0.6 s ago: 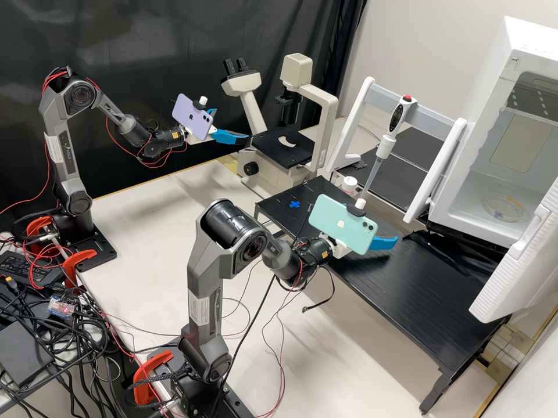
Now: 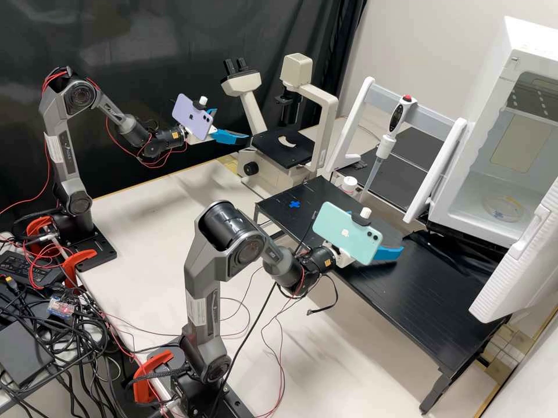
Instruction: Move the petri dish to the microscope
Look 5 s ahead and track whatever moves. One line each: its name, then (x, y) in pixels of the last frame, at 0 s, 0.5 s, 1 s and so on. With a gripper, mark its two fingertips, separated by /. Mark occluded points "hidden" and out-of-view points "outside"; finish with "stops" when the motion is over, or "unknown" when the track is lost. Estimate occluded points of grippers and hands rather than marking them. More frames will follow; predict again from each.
robot's right gripper: (400, 250)/(355, 217) (452, 264)/(406, 219) (502, 254)/(454, 208) (529, 227)/(479, 183) (536, 223)/(483, 187) (538, 240)/(489, 203) (545, 234)/(494, 199) (538, 227)/(505, 204) (534, 228)/(502, 204) (531, 229)/(500, 205) (529, 229)/(497, 205)

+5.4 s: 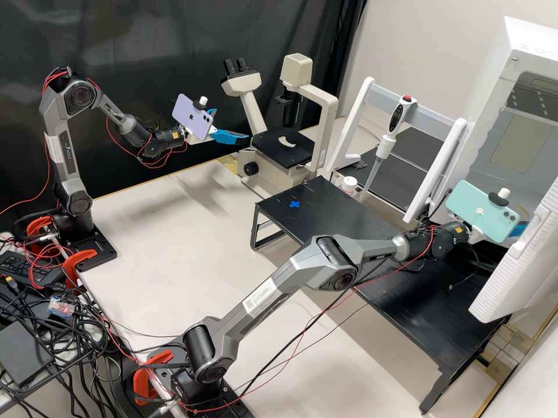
clear petri dish: hidden hidden (443, 214) (384, 188) (289, 144) (254, 140) hidden hidden hidden hidden hidden
robot's right gripper: (525, 228)/(494, 204) (517, 230)/(482, 207) (488, 230)/(452, 206) (410, 201)/(373, 183) (313, 147)/(276, 144) (281, 146)/(248, 146) (291, 150)/(261, 146) (292, 149)/(263, 143) (301, 155)/(274, 146) (313, 161)/(270, 149) (307, 160)/(264, 148)

